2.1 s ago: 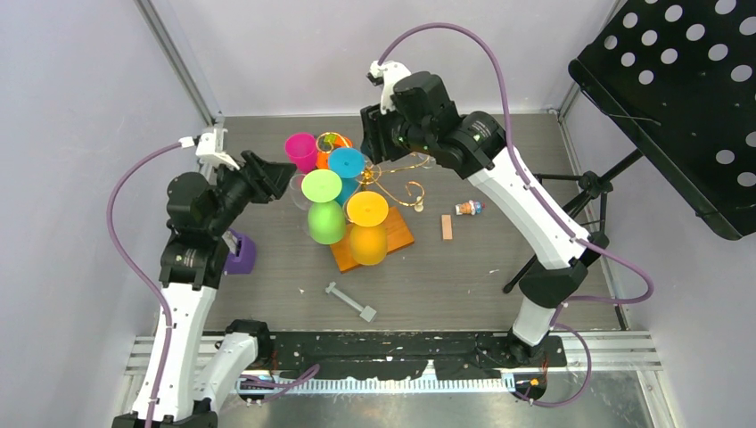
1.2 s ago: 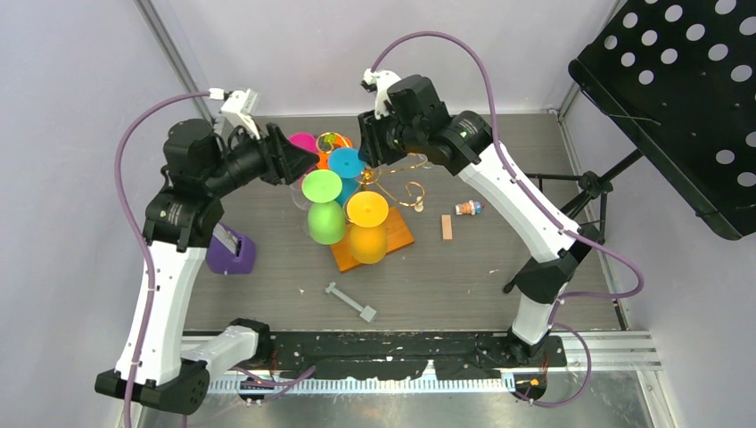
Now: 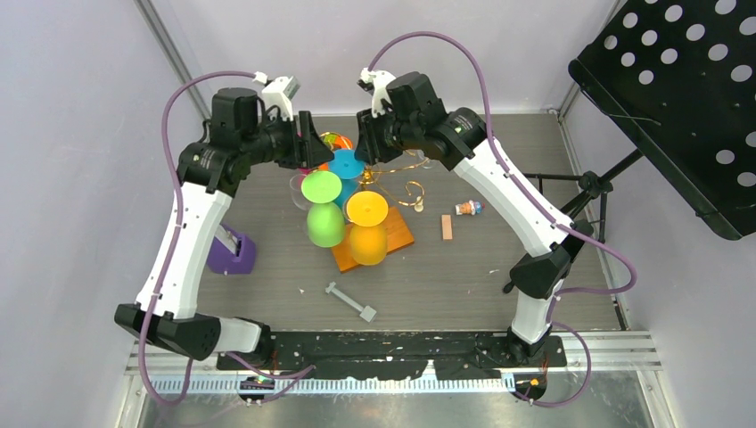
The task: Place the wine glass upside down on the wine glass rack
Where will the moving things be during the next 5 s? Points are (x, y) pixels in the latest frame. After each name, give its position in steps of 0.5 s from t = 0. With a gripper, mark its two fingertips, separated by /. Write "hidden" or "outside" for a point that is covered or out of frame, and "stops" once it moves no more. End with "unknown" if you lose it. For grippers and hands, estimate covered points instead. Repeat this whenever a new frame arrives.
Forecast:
blue plastic wine glass: (346, 179) (346, 179) (346, 180) (346, 179) (347, 172) (338, 159) (338, 154) (338, 150) (339, 147) (339, 144) (334, 143)
robot's left gripper: (318, 153)/(334, 155) (327, 158)/(341, 160) (333, 160)/(341, 160) (335, 158)/(339, 158) (340, 153)/(341, 153) (341, 145)/(341, 145) (339, 137)/(340, 137) (332, 129)/(332, 128) (330, 122)/(331, 121) (330, 120)/(330, 119) (321, 119)/(321, 118)
robot's right gripper: (357, 157)/(365, 153) (355, 157)/(364, 153) (354, 157)/(363, 153) (355, 157)/(363, 152) (357, 156)/(372, 148) (371, 145)/(393, 134) (373, 148)/(396, 137) stops

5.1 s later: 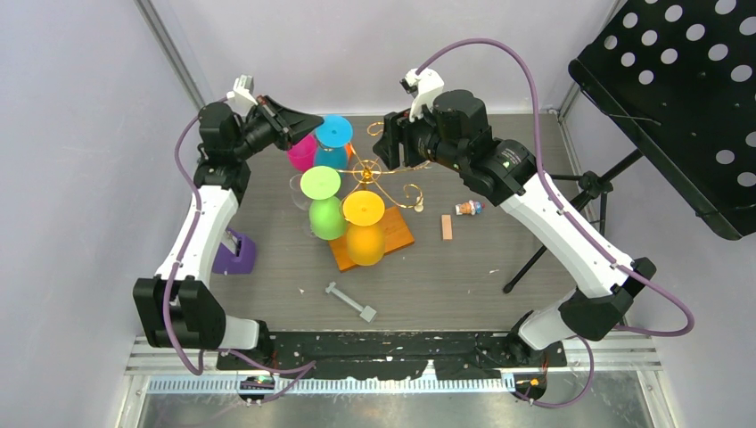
blue plastic wine glass: (333, 143) (327, 143) (328, 147) (330, 155) (333, 163) stops
robot's left gripper: (320, 119)/(321, 118) (314, 120)/(314, 119) (313, 125)/(313, 125) (315, 132)/(315, 130) (310, 136)/(311, 128) (282, 143)/(286, 132) (270, 183)/(287, 174) (276, 178)/(295, 172) (278, 180)/(294, 178) (285, 178)/(298, 177) (287, 182)/(294, 183)
robot's right gripper: (375, 149)/(398, 138) (375, 149)/(398, 138) (374, 151)/(397, 140) (375, 150)/(398, 140) (377, 149)/(400, 139) (377, 150)/(400, 139) (381, 152)/(404, 141) (387, 156)/(411, 144) stops

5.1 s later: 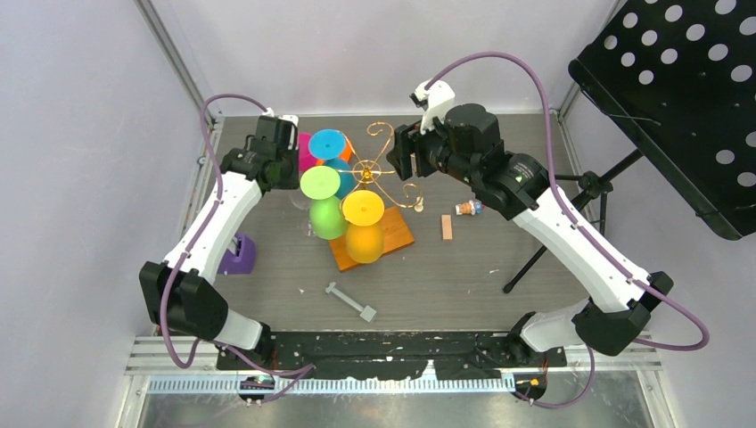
clear wine glass: (305, 203) (298, 205) (284, 189) (252, 172) (250, 161) (269, 162) (279, 165) (287, 162) (308, 164) (357, 177) (378, 225)
robot's left gripper: (287, 183)/(294, 183) (284, 183)/(286, 183) (267, 176)/(269, 176) (224, 159)/(226, 158) (185, 159)/(187, 159) (232, 158)/(233, 158) (227, 158)/(228, 158) (227, 156)/(228, 157) (244, 155)/(253, 157) (243, 153)/(259, 162) (296, 171)/(306, 191)
robot's right gripper: (389, 157)/(413, 144) (389, 157)/(413, 144) (390, 156)/(414, 143) (399, 138)/(427, 127) (378, 124)/(402, 111) (326, 149)/(347, 138) (329, 147)/(346, 139) (338, 143)/(339, 142) (384, 130)/(385, 129) (426, 120)/(427, 119) (426, 173)/(427, 171)

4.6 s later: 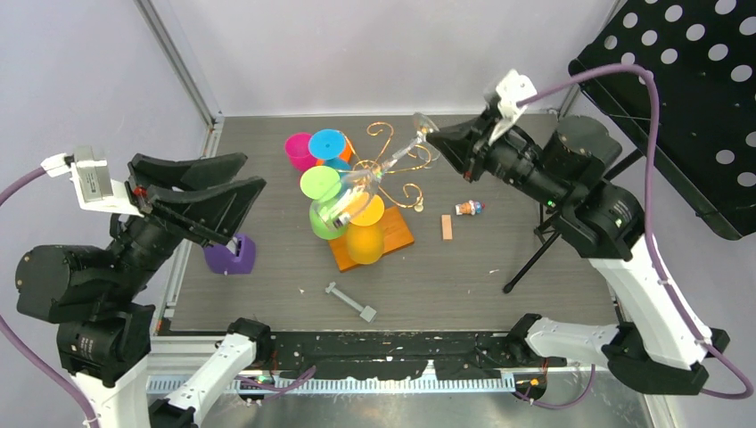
clear wine glass: (371, 181) (381, 243) (392, 306) (386, 323) (385, 326) (393, 307) (404, 282) (416, 287) (419, 286) stops
robot's left gripper: (249, 153)/(265, 170) (318, 179)/(326, 202) (341, 188)/(350, 227) (366, 210)/(367, 243) (378, 235)/(378, 241) (376, 226)/(377, 231) (377, 216)/(378, 220) (397, 227)/(398, 231) (397, 224)/(397, 227) (408, 228)/(408, 231) (406, 229)/(406, 232)
robot's right gripper: (430, 133)/(431, 131) (416, 183)/(417, 181) (409, 219)/(409, 217) (388, 232)/(388, 229) (387, 237)/(386, 235) (386, 234)/(384, 218) (411, 236)/(417, 203) (411, 258)/(423, 240) (422, 259)/(430, 244) (408, 264)/(411, 255) (407, 267)/(408, 266)

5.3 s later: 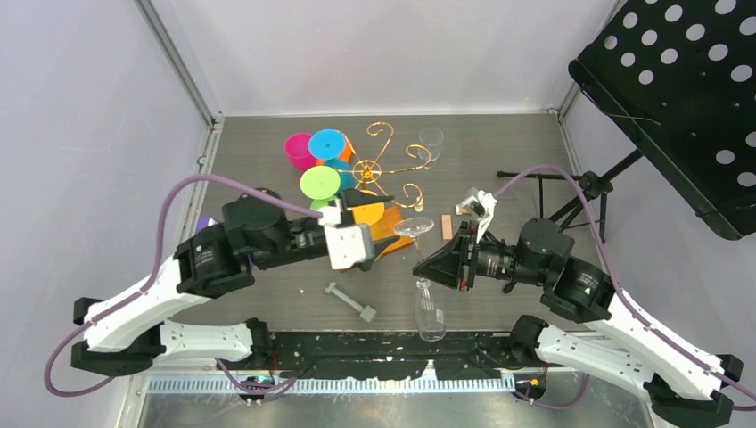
clear wine glass: (425, 286) (463, 225) (443, 199) (427, 195) (426, 197) (422, 201) (418, 204) (416, 209) stops
robot's left gripper: (394, 200)/(401, 236) (346, 161)/(370, 195) (352, 168)/(375, 196) (361, 153)/(380, 169) (367, 157)/(381, 165) stops
robot's right gripper: (415, 266)/(415, 265) (461, 210)/(463, 208) (442, 188)/(444, 186) (423, 186)/(425, 184) (420, 191)/(422, 190) (417, 191)/(419, 189) (405, 202)/(406, 200) (407, 209)/(408, 207) (407, 203)/(408, 201) (408, 208)/(410, 205) (404, 215)/(414, 199)

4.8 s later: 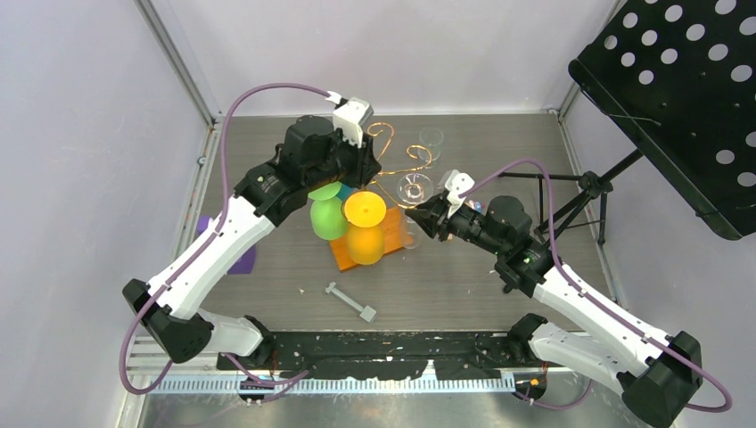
pink plastic wine glass: hidden hidden hidden (304, 154) (304, 154) (304, 154) (305, 153) (275, 153) (243, 154) (263, 163) (288, 173)
robot's left gripper: (372, 162)/(380, 167) (366, 156)/(379, 163) (322, 135)/(342, 144) (267, 135)/(288, 130) (283, 159)/(302, 150) (278, 149)/(294, 141) (288, 152)/(290, 151) (271, 160)/(272, 160) (219, 158)/(220, 157) (219, 161)/(221, 161) (247, 169)/(248, 169)
robot's right gripper: (407, 211)/(412, 203) (403, 220)/(419, 196) (426, 219)/(447, 192) (439, 214)/(465, 192) (444, 220)/(469, 199) (445, 225)/(470, 205) (446, 227)/(470, 207) (451, 223)/(477, 204) (476, 161)/(507, 147) (404, 168)/(422, 148) (366, 151)/(390, 135)

